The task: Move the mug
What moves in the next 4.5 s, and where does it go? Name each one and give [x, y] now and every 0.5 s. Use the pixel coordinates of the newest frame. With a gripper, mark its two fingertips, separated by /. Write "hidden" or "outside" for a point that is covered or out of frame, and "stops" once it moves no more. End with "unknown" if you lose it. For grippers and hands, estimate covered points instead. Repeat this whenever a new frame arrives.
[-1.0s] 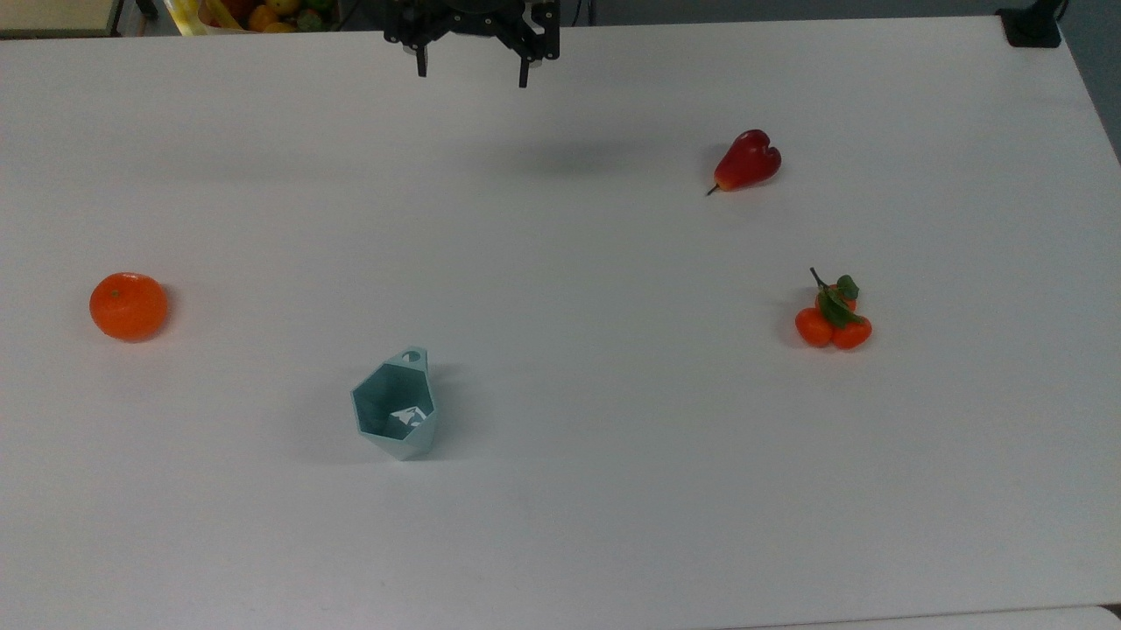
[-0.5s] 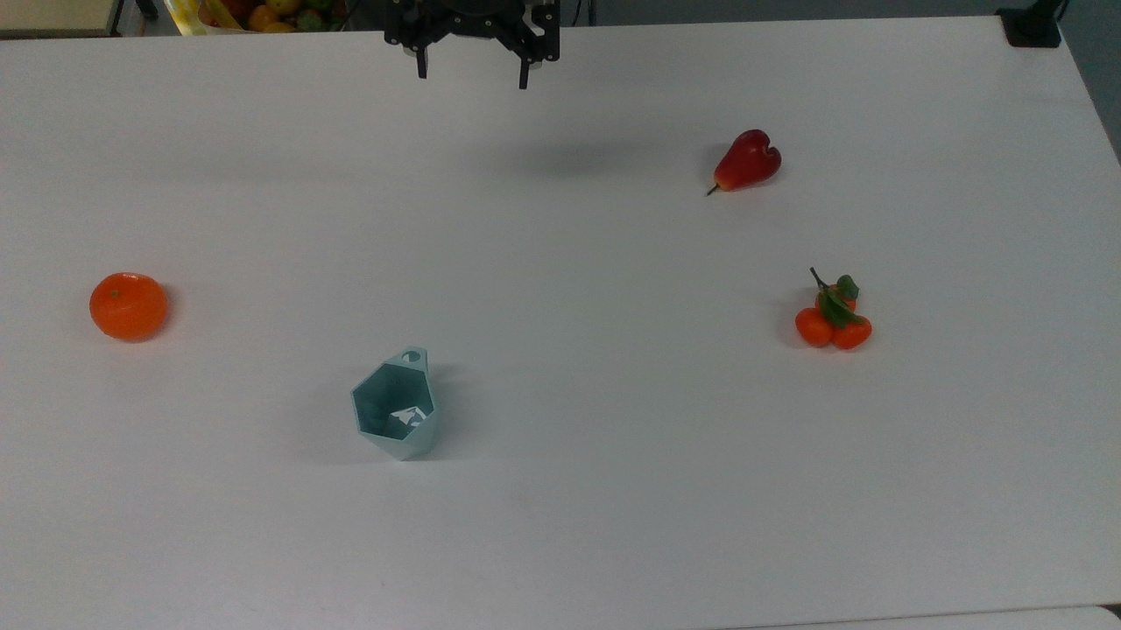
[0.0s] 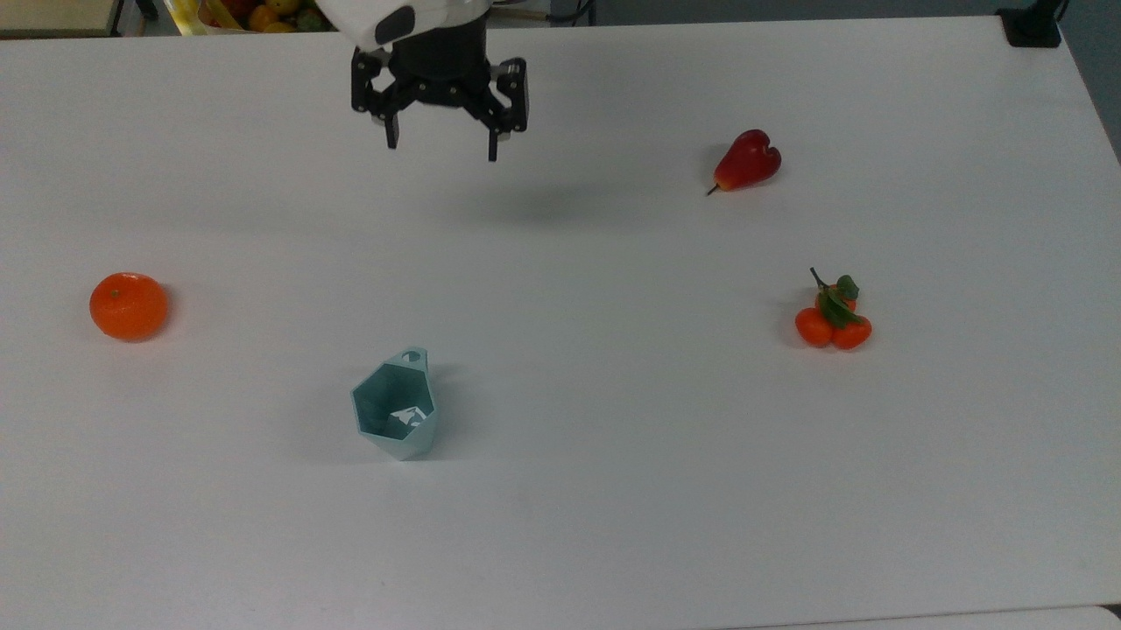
teal hexagonal mug: [398, 406] [398, 406] [398, 406] [394, 410] [388, 393] [426, 264] [470, 200] [478, 189] stops
gripper: [397, 145]/[488, 155] [375, 273]/[459, 289] [391, 356]/[462, 369] [409, 382]/[428, 386] [403, 374]/[422, 379] [432, 234]/[451, 238] [475, 164]/[493, 167] [465, 160]/[507, 168] [446, 123]/[523, 139] [443, 47]/[535, 53]

